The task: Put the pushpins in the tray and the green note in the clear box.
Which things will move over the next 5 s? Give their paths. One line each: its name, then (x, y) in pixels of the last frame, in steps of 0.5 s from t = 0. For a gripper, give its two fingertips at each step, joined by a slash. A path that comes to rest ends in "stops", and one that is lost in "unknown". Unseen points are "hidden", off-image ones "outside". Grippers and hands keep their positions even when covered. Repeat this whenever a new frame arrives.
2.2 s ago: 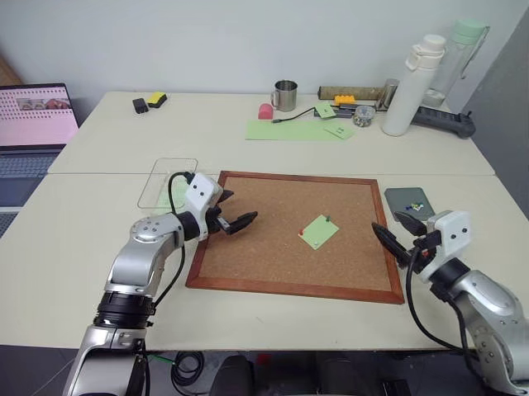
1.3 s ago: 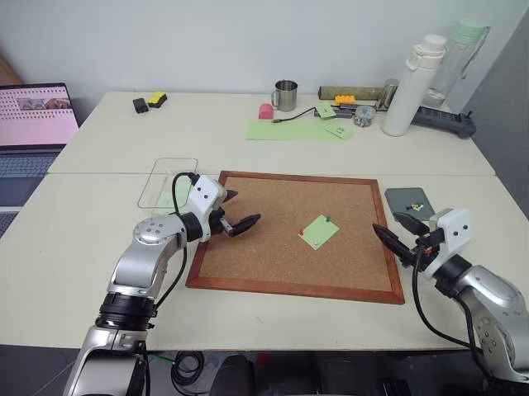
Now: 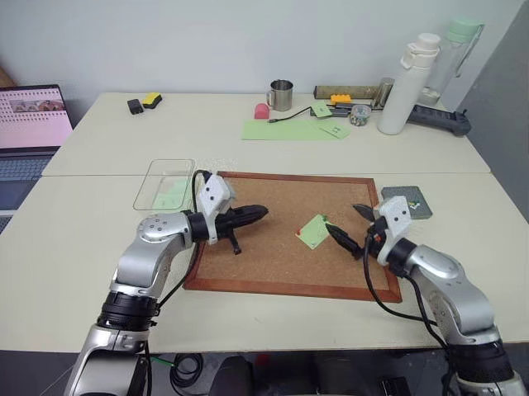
teal pushpin: (326, 219) (326, 219) (326, 219) hidden hidden hidden hidden hidden (398, 198) stops
left gripper: (266, 209)/(269, 211) (275, 223)/(277, 225) (278, 232)/(279, 234) (277, 232)/(279, 234) (277, 233)/(279, 234) (275, 233)/(277, 235) (274, 234)/(276, 236) (273, 235)/(274, 237) (270, 237)/(272, 238) stops
right gripper: (325, 224)/(352, 205) (318, 221)/(342, 205) (317, 218)/(335, 206) (323, 209)/(333, 202) (328, 200)/(331, 198) (356, 191)/(359, 189) (379, 191)/(381, 189) (402, 191)/(404, 190) (392, 185)/(404, 180) (330, 225)/(339, 215) (300, 243)/(305, 235)

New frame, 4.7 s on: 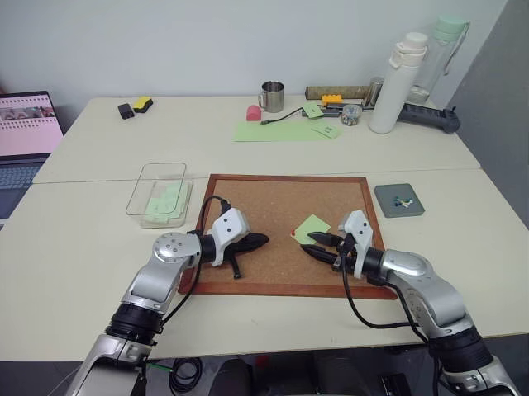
green paper note: (311, 231) (311, 231) (312, 233) (312, 233) (311, 233) (310, 233) (310, 233) (310, 233) (326, 204) (324, 200) (313, 209)
white pushpin: (308, 244) hidden hidden hidden hidden hidden hidden (396, 201) stops
left gripper: (268, 238)/(269, 239) (266, 238)/(268, 240) (266, 238)/(268, 240) (267, 238)/(268, 240) (265, 239)/(267, 241) (264, 239)/(266, 241) (264, 239)/(266, 241) (264, 239)/(266, 241) (264, 239)/(266, 241) (269, 208)/(275, 214) (287, 200)/(293, 207)
right gripper: (300, 246)/(308, 234) (300, 241)/(303, 236) (296, 229)/(298, 226) (365, 198)/(368, 196) (388, 192)/(391, 190) (373, 197)/(382, 193) (328, 213)/(334, 209) (283, 230)/(287, 224) (297, 205)/(298, 202) (295, 205)/(296, 202) (283, 226)/(284, 224)

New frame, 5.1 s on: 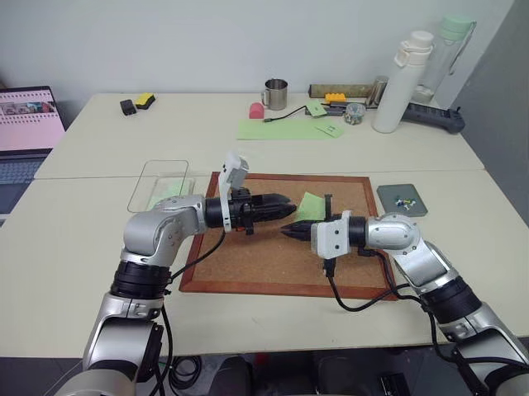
green paper note: (310, 211) (288, 249) (287, 240) (298, 219) (287, 216) (281, 219) (279, 215) (296, 206) (304, 216) (303, 220) (232, 160)
left gripper: (291, 200)/(297, 207) (298, 207)/(302, 211) (280, 168)/(283, 170) (267, 202)/(275, 211) (278, 211)/(289, 222) (293, 213)/(298, 215) (288, 207)/(290, 209) (307, 201)/(310, 203) (319, 216)/(322, 217) (316, 220)/(319, 222) (241, 156)/(244, 158)
right gripper: (280, 231)/(281, 229) (269, 233)/(270, 230) (280, 225)/(281, 222) (293, 203)/(294, 199) (283, 198)/(283, 193) (276, 199)/(276, 194) (277, 197)/(278, 193) (359, 180)/(361, 177) (401, 176)/(405, 174) (402, 183)/(409, 182) (342, 183)/(349, 173)

